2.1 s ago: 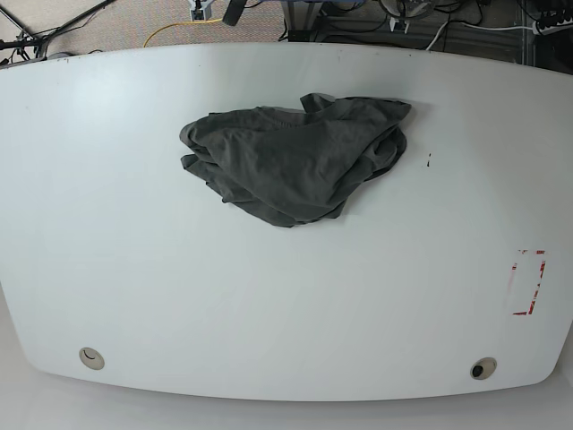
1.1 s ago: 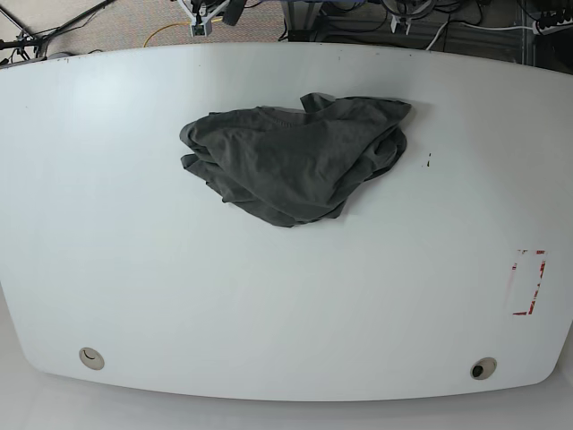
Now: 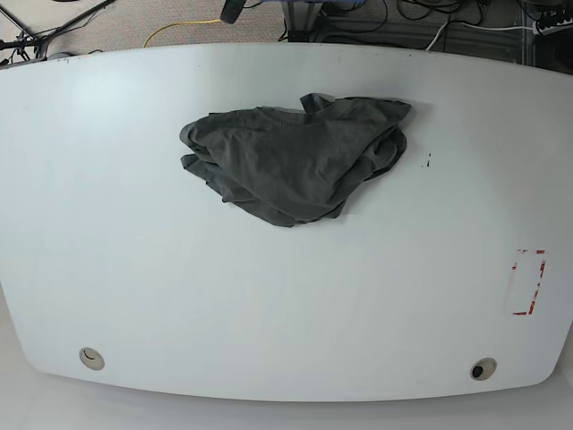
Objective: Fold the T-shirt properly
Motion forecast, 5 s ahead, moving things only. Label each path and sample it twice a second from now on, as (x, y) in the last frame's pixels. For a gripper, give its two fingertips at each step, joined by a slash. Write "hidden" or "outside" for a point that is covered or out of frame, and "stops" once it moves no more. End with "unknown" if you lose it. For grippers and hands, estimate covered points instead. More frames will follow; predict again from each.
robot's left gripper: outside (460, 31)/(426, 21) (466, 67)/(420, 53) (465, 68)/(420, 54) (465, 69)/(419, 56) stops
robot's right gripper: outside (219, 4)/(213, 6) (268, 55)/(230, 68) (282, 67)/(249, 88) (237, 50)/(202, 66) (215, 54)/(179, 67) (203, 62)/(167, 74) (249, 77)/(215, 98) (280, 89)/(253, 118) (268, 111)/(243, 139) (260, 117)/(251, 127)

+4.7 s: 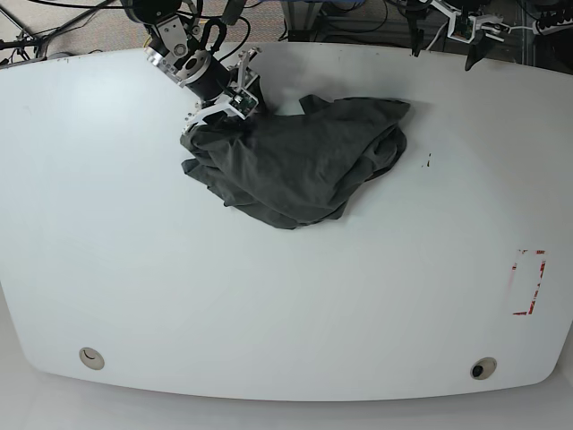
dark grey T-shirt: (295, 159) (295, 158) (295, 157) (289, 182) (282, 213) (246, 264) (215, 310) (228, 314) (228, 313) (224, 309) (218, 301)
robot's left gripper: (465, 71)/(420, 59) (465, 73)/(420, 60) (465, 73)/(420, 61) (465, 79)/(420, 66) (439, 83)/(393, 69) (397, 128)/(352, 110) (353, 166)/(311, 146) (311, 212)/(271, 195) (284, 224)/(246, 204) (269, 222)/(267, 221) (332, 215)/(330, 214)
robot's right gripper: (265, 115)/(246, 136) (255, 111)/(253, 113) (251, 121)/(249, 123) (254, 218)/(252, 220) (235, 325)/(233, 327) outside outside outside outside outside outside

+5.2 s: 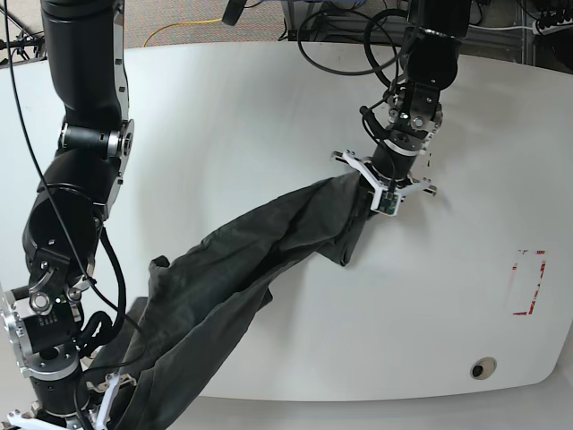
dark grey T-shirt: (218, 298) (244, 318) (261, 342) (285, 302) (293, 268) (306, 236) (322, 204) (327, 185) (329, 176) stops
robot's left gripper: (363, 220)/(362, 220) (433, 247)/(431, 247) (500, 293)/(498, 293) (516, 286)/(514, 286) (514, 243)/(513, 243) (509, 178)/(508, 177) (523, 132)/(522, 132) (532, 109)/(530, 108) (531, 102)/(529, 102) stops
robot's right gripper: outside outside outside (81, 402)/(78, 403) (97, 317)/(95, 318) (98, 240)/(96, 240) (116, 177)/(113, 178) (113, 147)/(111, 148) (126, 125)/(103, 127) (173, 139)/(131, 148) (195, 182)/(165, 195)

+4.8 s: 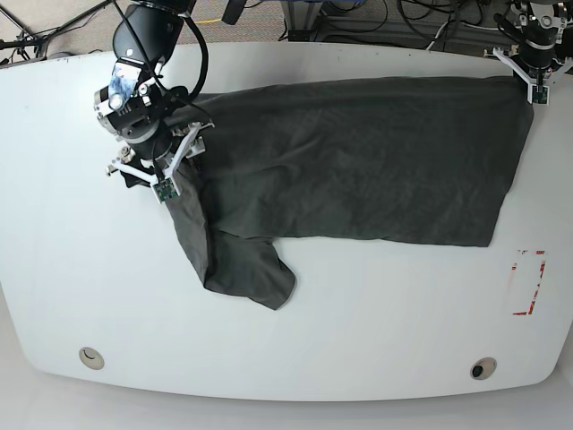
robot's left gripper: (531, 100)/(530, 100) (531, 100)/(530, 100) (531, 101)/(530, 101) (531, 101)/(530, 100) (533, 109)/(528, 108) (554, 130)/(510, 133) (560, 195)/(517, 204) (542, 222)/(503, 232) (504, 236)/(465, 242) (496, 237)/(455, 241) (472, 239)/(468, 239)
robot's right gripper: (193, 172)/(161, 184) (199, 193)/(170, 207) (213, 207)/(185, 224) (178, 218)/(163, 224) (152, 226)/(151, 226) (152, 226)/(151, 226) (152, 226)/(151, 226) (147, 225)/(146, 226) stops

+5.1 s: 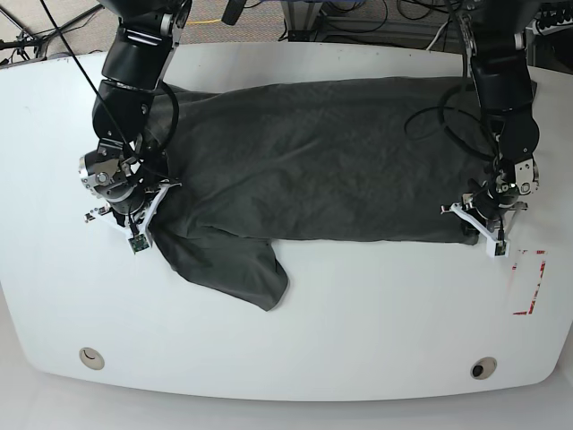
dark grey T-shirt: (324, 175) (326, 191) (330, 269) (334, 347) (331, 338) (322, 271) (313, 204) (315, 188) (318, 172) (319, 162) (319, 162)
robot's left gripper: (471, 237)/(469, 237) (497, 257)/(495, 257) (539, 326)/(537, 327) outside (564, 379)/(561, 380) (529, 262)/(526, 262) (521, 171)/(519, 171) (518, 123)/(516, 123) (535, 104)/(502, 103) (538, 117)/(504, 109) (515, 110)/(481, 100)
robot's right gripper: (147, 226)/(146, 227) (141, 253)/(140, 253) (124, 331)/(123, 331) outside (72, 414)/(71, 415) (95, 254)/(94, 254) (107, 178)/(106, 178) (122, 132)/(121, 133) (142, 103)/(107, 115) (135, 112)/(95, 118) (137, 127)/(113, 129)

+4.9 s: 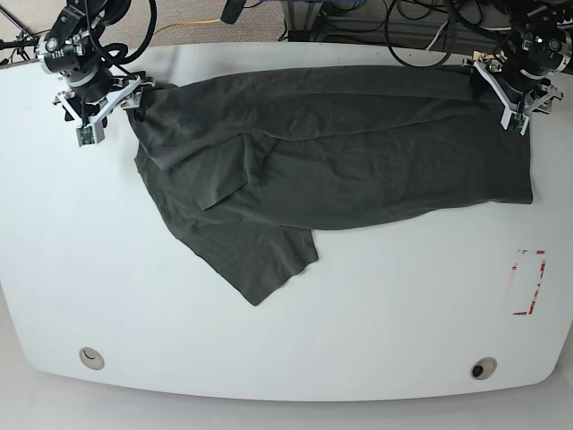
robot's left gripper: (514, 117)/(480, 106) (516, 102)/(484, 92) (515, 101)/(484, 92) (518, 106)/(487, 96) (517, 112)/(486, 101) (516, 112)/(485, 100) (527, 113)/(496, 102) (536, 144)/(503, 131) (564, 168)/(529, 159) (569, 173)/(534, 164) outside/(540, 181)
robot's right gripper: (140, 123)/(105, 127) (142, 102)/(123, 104) (157, 87)/(136, 90) (128, 97)/(107, 104) (109, 103)/(88, 114) (95, 97)/(73, 108) (111, 141)/(88, 149) (143, 177)/(110, 188) (179, 226)/(150, 234) (209, 227)/(182, 234) (236, 227)/(214, 234)

